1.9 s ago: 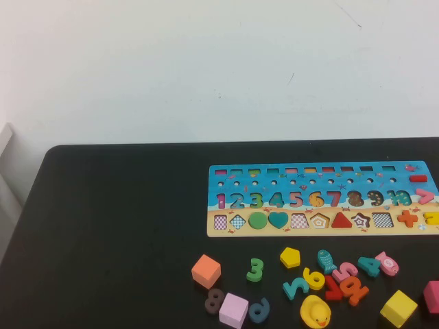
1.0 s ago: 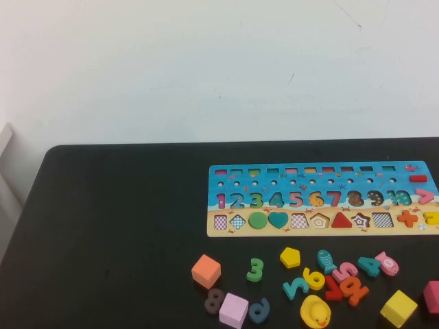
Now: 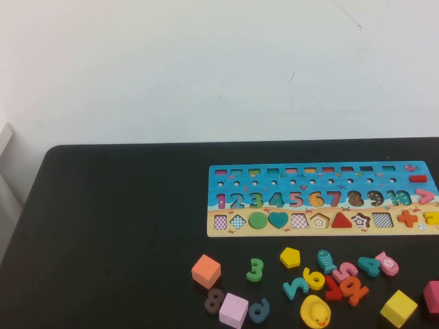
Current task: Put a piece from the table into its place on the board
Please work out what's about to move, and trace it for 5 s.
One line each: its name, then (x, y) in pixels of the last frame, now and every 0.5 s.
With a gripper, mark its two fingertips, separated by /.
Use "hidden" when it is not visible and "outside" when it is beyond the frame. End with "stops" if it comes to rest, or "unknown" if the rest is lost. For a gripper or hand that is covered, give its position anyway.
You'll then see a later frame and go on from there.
robot's left gripper: outside outside (4, 309)/(4, 309) (55, 255)/(55, 255) (116, 221)/(117, 221) (176, 206)/(176, 206) (209, 214)/(209, 214) (258, 220)/(258, 221) (275, 238)/(289, 259) (293, 247)/(308, 269) (288, 247)/(303, 269)

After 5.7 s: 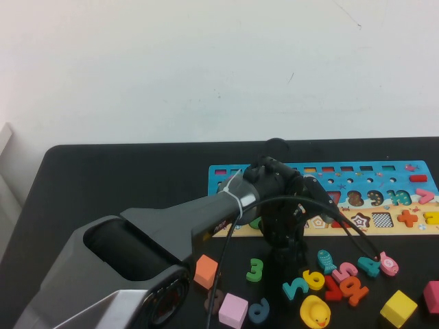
blue wooden puzzle board: (323, 199) (323, 199) (323, 199) (323, 199) (323, 199) (323, 199) (323, 200) (325, 203) (326, 209) (327, 214) (327, 216)
robot's left gripper: (291, 254)/(301, 268) (284, 220)/(293, 236) (286, 212)/(295, 228) (303, 206)/(310, 222) (323, 204)/(331, 219) (326, 216)/(333, 231) (327, 217)/(335, 231) (331, 222)/(339, 237) (329, 227)/(337, 242) (332, 234)/(340, 249) (335, 229)/(342, 245)

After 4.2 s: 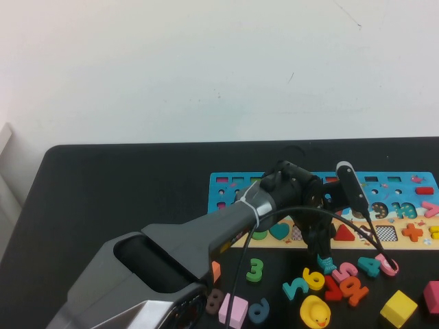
robot's left gripper: (329, 229)/(336, 245) (332, 235)/(340, 251) (332, 233)/(340, 248) (333, 240)/(341, 255) (334, 238)/(342, 253) (331, 236)/(339, 252) (329, 233)/(339, 254) (326, 230)/(335, 250) (328, 239)/(334, 251) (329, 235)/(334, 247) (331, 231)/(334, 236)

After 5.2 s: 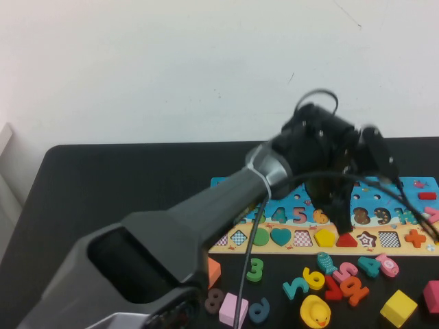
robot's left gripper: (339, 212)/(339, 213) (351, 174)/(351, 174) (312, 180)/(312, 180) (202, 236)/(203, 236) (50, 264)/(50, 264) outside outside outside outside outside unknown

